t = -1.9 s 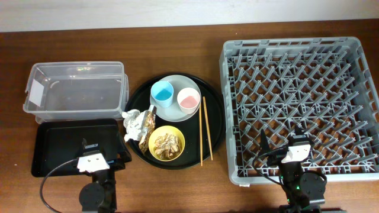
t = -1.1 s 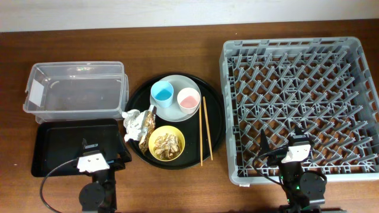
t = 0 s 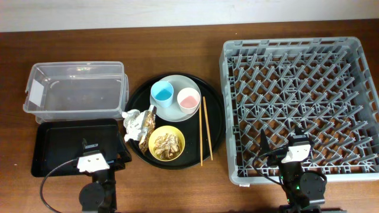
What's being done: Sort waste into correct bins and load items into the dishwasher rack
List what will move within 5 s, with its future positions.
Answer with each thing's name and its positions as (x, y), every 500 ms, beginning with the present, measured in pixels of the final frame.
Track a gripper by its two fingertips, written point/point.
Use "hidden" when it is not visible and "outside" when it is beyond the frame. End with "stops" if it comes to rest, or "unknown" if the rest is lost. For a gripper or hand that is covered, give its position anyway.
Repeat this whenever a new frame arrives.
crumpled white napkin: (134, 125) (134, 125) (134, 125) (134, 125) (134, 125) (133, 123) (133, 123) (134, 126) (133, 126) (108, 92) hidden
robot's left gripper: (86, 140)/(118, 132) (86, 140)/(118, 132) (90, 134)/(125, 133) (129, 115)/(129, 115) (134, 129)/(145, 116) (137, 126)/(137, 126) (133, 120)/(133, 120) (131, 129)/(142, 116) (136, 123)/(136, 123) (111, 91)/(111, 91) (86, 81)/(89, 79)

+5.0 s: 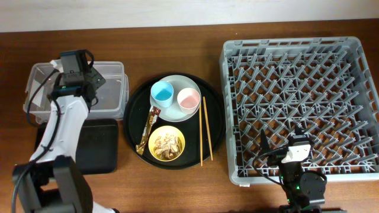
gold snack wrapper: (147, 130) (147, 130) (147, 130) (147, 130) (147, 130) (147, 130) (147, 130) (147, 130) (147, 130) (148, 129) (136, 119)
robot's left gripper: (86, 81)/(89, 79) (81, 84)/(86, 80) (82, 87)/(97, 76) (146, 121)/(161, 120) (145, 117)/(161, 116) (143, 115)/(159, 116) (146, 125)/(160, 126) (145, 130)/(161, 131) (141, 123)/(158, 123) (146, 124)/(156, 123) (147, 105)/(147, 105)

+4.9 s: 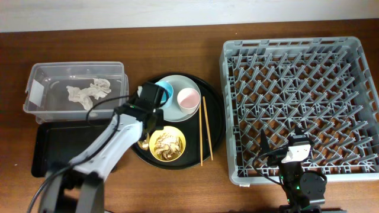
gold snack wrapper: (148, 126) (88, 90) (81, 93) stops
yellow bowl: (167, 143) (167, 143) (167, 143) (167, 143) (167, 143) (167, 143) (167, 143) hidden (115, 131) (102, 134) (85, 135)
food scraps: (167, 146) (167, 146) (167, 146) (167, 146) (167, 146) hidden hidden hidden (114, 134) (101, 137) (80, 138)
robot's left gripper: (149, 121)/(149, 121) (82, 66)/(82, 66) (67, 79)/(77, 72) (53, 58)/(68, 47) (165, 143)/(170, 143) (178, 142)/(188, 144) (180, 143)/(189, 145) (183, 147)/(183, 147) (164, 128)/(164, 128) (112, 121)/(112, 121) (96, 127)/(96, 127)

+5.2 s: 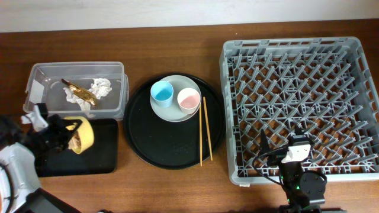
yellow bowl: (79, 134) (67, 131) (68, 129) (76, 128) (85, 127) (91, 123) (107, 125) (138, 134) (163, 141) stops
food scraps: (73, 138) (71, 149) stops
robot's left gripper: (84, 123)/(84, 123) (58, 124)/(58, 124) (55, 124)/(55, 124) (56, 124)/(56, 124) (83, 119)/(83, 119) (82, 114)/(82, 114) (123, 115)/(123, 115) (182, 141)/(182, 141) (174, 136)/(185, 137) (138, 101)/(166, 92) (127, 102)/(153, 90)

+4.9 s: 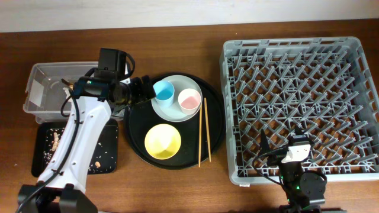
wooden chopstick: (200, 135) (200, 135) (200, 135) (200, 135) (200, 135) (200, 135) (207, 126) (223, 105) (273, 92) (260, 95) (255, 93)
pink cup: (189, 101) (189, 101) (189, 101) (189, 101) (189, 101) (189, 101) (184, 101) (179, 101) stops
robot's right gripper: (263, 130)/(294, 127) (263, 130)/(294, 127) (261, 130)/(292, 125) (253, 97)/(282, 93) (199, 129)/(208, 128) (196, 137)/(203, 137) (204, 143)/(205, 143) (223, 116)/(223, 116) (273, 101)/(274, 101) (258, 103)/(258, 103) (242, 106)/(242, 106)

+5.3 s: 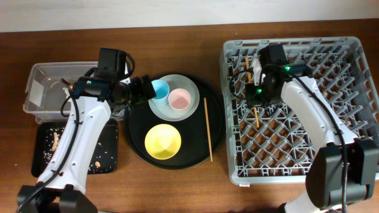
wooden chopstick: (252, 92) (259, 85) (255, 101) (254, 105) stops
wooden chopstick: (208, 130) (208, 130) (208, 130) (208, 130) (209, 130) (243, 109) (262, 104) (255, 119) (254, 122) stops
robot's right gripper: (252, 101)/(252, 101) (259, 102)/(261, 102) (250, 96)/(254, 96) (207, 120)/(213, 119) (206, 130)/(210, 129) (219, 92)/(220, 92) (259, 104)/(260, 104) (241, 99)/(248, 99) (222, 111)/(228, 110) (204, 107)/(211, 103) (200, 103)/(209, 98)

